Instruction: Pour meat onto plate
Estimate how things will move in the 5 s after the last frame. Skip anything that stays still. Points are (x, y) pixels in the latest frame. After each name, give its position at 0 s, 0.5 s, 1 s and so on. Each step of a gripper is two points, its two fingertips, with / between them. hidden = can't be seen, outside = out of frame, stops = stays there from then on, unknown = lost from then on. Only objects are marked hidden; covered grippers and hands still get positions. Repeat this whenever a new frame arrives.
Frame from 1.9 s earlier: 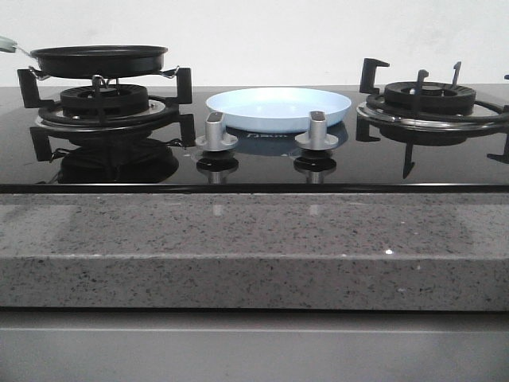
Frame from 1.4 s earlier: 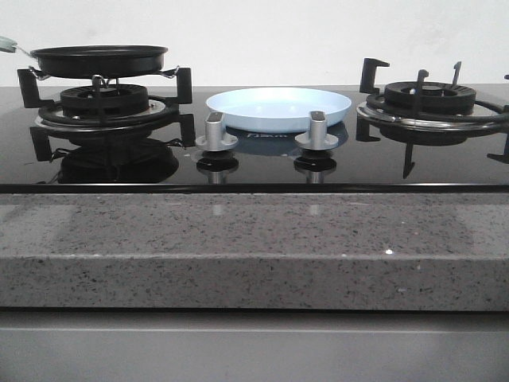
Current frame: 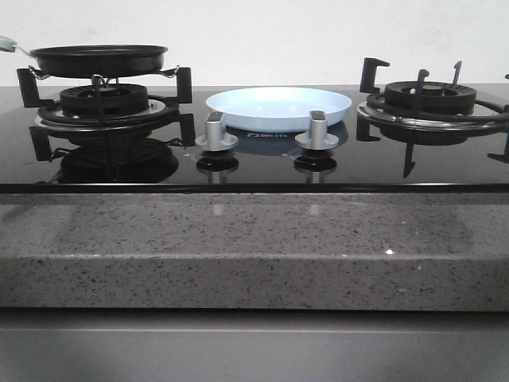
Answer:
light blue plate: (278, 109) (278, 109) (278, 109) (278, 109) (278, 109) (278, 109) (278, 109) (278, 109) (273, 109) (270, 107) (269, 97)
robot's right gripper: outside outside outside outside outside (353, 40)/(388, 43) (334, 83)/(365, 88) (326, 100)/(355, 105) (332, 103)/(347, 106) (334, 108)/(336, 108) (333, 86)/(335, 86)

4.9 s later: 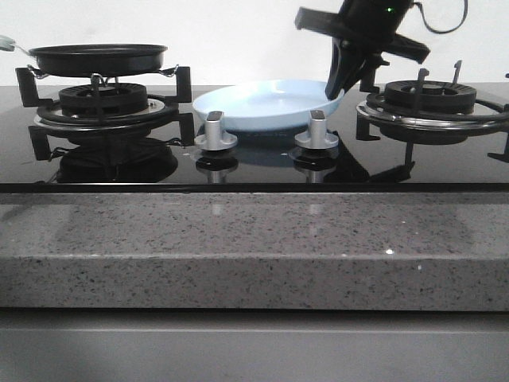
light blue plate: (269, 105) (278, 70) (291, 59) (293, 66) stops
robot's left gripper: outside outside outside outside outside outside outside outside outside/(2, 38) outside outside
robot's right gripper: (332, 92)/(334, 93) (348, 48)/(350, 49) (374, 55)/(376, 56) stops

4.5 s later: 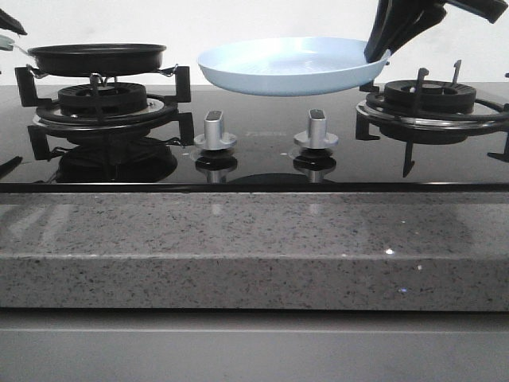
black frying pan: (98, 61) (99, 57) (102, 50) (165, 31) (228, 12) (268, 2) (273, 1) (273, 0) (274, 0) stops
brown meat slices: hidden (91, 55) (96, 49) (165, 32) (234, 15) (273, 9) (277, 23) (283, 46) (287, 60) stops

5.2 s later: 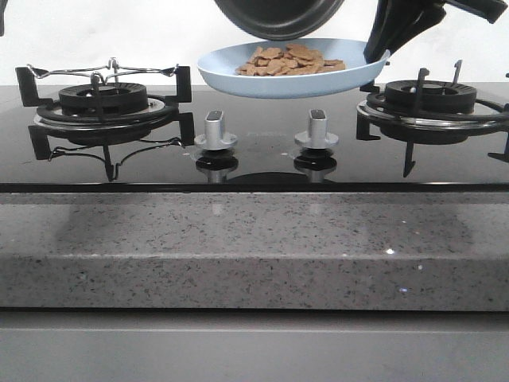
light blue plate: (293, 68) (293, 68) (293, 68) (293, 68) (293, 68) (293, 68) (293, 68) (293, 68) (293, 68) (291, 62) (266, 81)
black frying pan: (278, 2) (205, 4) (132, 7) (76, 13) (90, 32) (102, 49) (104, 58) stops
brown meat slices: (289, 62) (289, 62) (289, 62) (289, 62) (289, 62) (289, 62) (289, 62) (289, 62) (289, 62) (286, 57) (264, 77)
robot's left gripper: outside outside outside outside outside outside outside/(4, 8) outside outside outside outside
robot's right gripper: (373, 56)/(375, 57) (373, 56)/(375, 57) (373, 56)/(375, 57) (373, 56)/(375, 57) (373, 56)/(375, 57) (373, 56)/(375, 57) (373, 56)/(375, 57) (373, 56)/(375, 57) (373, 56)/(375, 57) (371, 51)/(373, 52) (335, 69)/(337, 70)

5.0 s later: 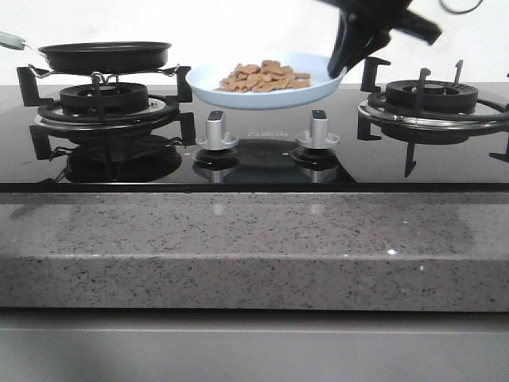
light blue plate: (266, 81) (258, 111) stops
brown meat slices: (263, 78) (258, 107) stops
robot's right gripper: (334, 72)/(336, 73) (319, 97)/(335, 102) outside outside outside stops

